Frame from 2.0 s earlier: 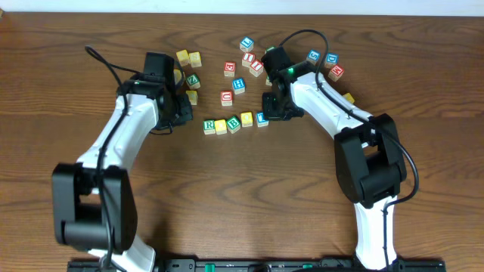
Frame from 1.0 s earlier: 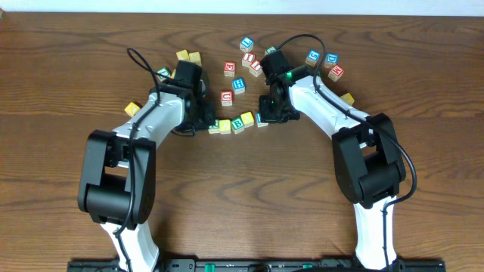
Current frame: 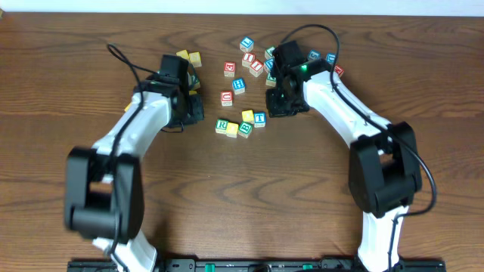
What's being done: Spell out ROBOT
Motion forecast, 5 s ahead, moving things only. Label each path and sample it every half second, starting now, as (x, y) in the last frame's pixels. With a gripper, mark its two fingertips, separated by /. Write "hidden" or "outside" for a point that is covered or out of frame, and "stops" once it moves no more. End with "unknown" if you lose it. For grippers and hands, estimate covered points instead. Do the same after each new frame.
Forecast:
green B block: (245, 130) (245, 130) (245, 130) (245, 132) (242, 135) (237, 140) (233, 141) (231, 141) hidden hidden hidden
robot's left gripper: (193, 116)/(194, 116) (177, 105)/(178, 105) (176, 105)/(178, 105) (176, 105)/(178, 105) (176, 105)/(178, 105) (176, 105)/(178, 105) (174, 104)/(175, 104) (127, 100)/(129, 99) (131, 100)/(132, 99) (150, 98)/(151, 98) (184, 104)/(186, 104)
robot's right gripper: (275, 111)/(276, 111) (249, 116)/(249, 116) (250, 120)/(250, 120) (255, 126)/(255, 126) (249, 132)/(249, 132) (250, 139)/(250, 139) (240, 140)/(240, 140) (216, 147)/(216, 147) (228, 149)/(228, 149) (229, 139)/(229, 139) (251, 131)/(251, 131)

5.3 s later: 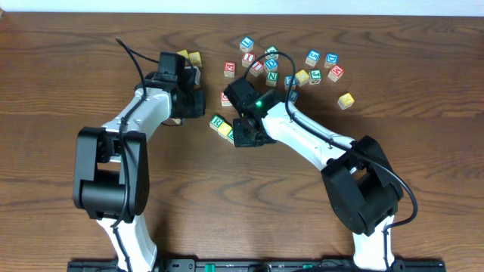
green R block: (217, 122) (216, 123) (214, 133) (218, 134) stops
green B block: (234, 137) (232, 136) (236, 137) (240, 137) stops
yellow O block: (248, 117) hidden hidden hidden (248, 117) (248, 119) hidden hidden hidden (257, 134) (257, 135)
robot's left gripper: (198, 107)/(199, 107) (210, 113)/(211, 113) (207, 128)/(209, 128) (208, 133)/(209, 133) (206, 131)/(208, 131) (155, 103)/(156, 102) stops
robot's right gripper: (248, 140)/(248, 140) (241, 137)/(241, 137) (246, 133)/(246, 133) (251, 115)/(251, 115) (247, 102)/(247, 102) (238, 115)/(238, 115) (245, 109)/(245, 109) (253, 103)/(253, 103) (254, 116)/(254, 116) (255, 124)/(255, 124) (261, 100)/(261, 100)

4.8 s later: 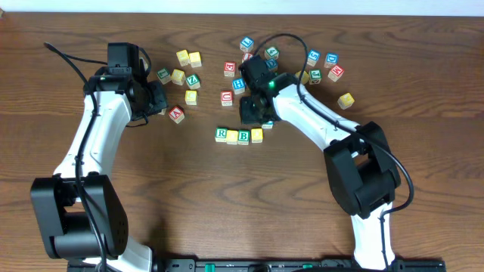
green R block: (221, 135) (221, 135) (221, 135) (221, 135) (221, 135) (222, 133) (224, 129) (229, 126) stops
yellow O block: (232, 137) (232, 137) (232, 137) (232, 137) (232, 137) (234, 134) (236, 130) stops
green B block: (244, 138) (244, 138) (244, 138) (244, 138) (244, 138) (245, 134) (247, 129) (252, 126) stops
yellow O block: (257, 135) (257, 135) (257, 135) (257, 136) (256, 136) (257, 132) (258, 128) (262, 125) stops
robot's left gripper: (155, 104)/(156, 104) (155, 104)/(156, 104) (155, 104)/(156, 104) (181, 110)/(183, 110) (195, 119)/(196, 118) (214, 133)/(215, 132) (218, 126)/(219, 126) (223, 122)/(225, 122) (210, 105)/(212, 105) (165, 79)/(167, 78) (164, 80)/(165, 80)
robot's right gripper: (252, 115)/(252, 115) (264, 111)/(264, 111) (262, 119)/(262, 119) (280, 122)/(280, 122) (274, 130)/(274, 130) (273, 135)/(273, 135) (275, 127)/(275, 127) (281, 125)/(281, 125) (283, 119)/(283, 119) (271, 106)/(271, 106) (269, 112)/(269, 112)

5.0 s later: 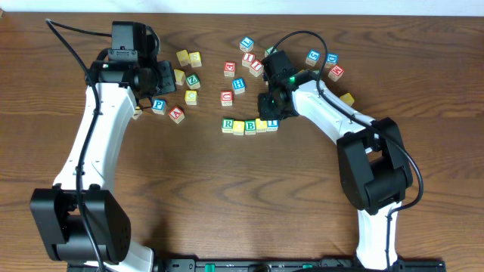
robot's left gripper: (164, 80)/(165, 80) (157, 80)/(159, 80) (156, 81)/(158, 81) (156, 81)/(158, 81) (156, 82)/(158, 82) (156, 82)/(158, 82) (156, 82)/(158, 82) (107, 73)/(144, 68) (105, 79)/(148, 72) stops
robot's right gripper: (269, 112)/(269, 112) (248, 119)/(248, 119) (248, 139)/(248, 139) (249, 136)/(249, 136) (236, 142)/(236, 142) (239, 136)/(239, 136) (239, 134)/(239, 134) (326, 79)/(351, 80) (368, 108)/(417, 118) (355, 132)/(395, 137) (344, 154)/(381, 155)

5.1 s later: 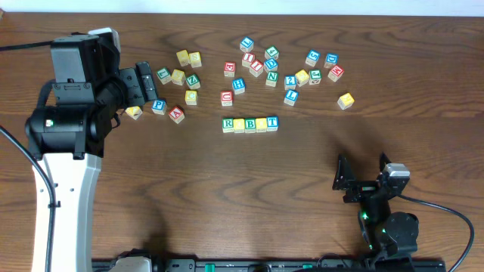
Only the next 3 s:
robot's left gripper: (106, 79)/(148, 73) (107, 90)/(149, 84) (104, 145)/(145, 140) (115, 157)/(154, 153) stops

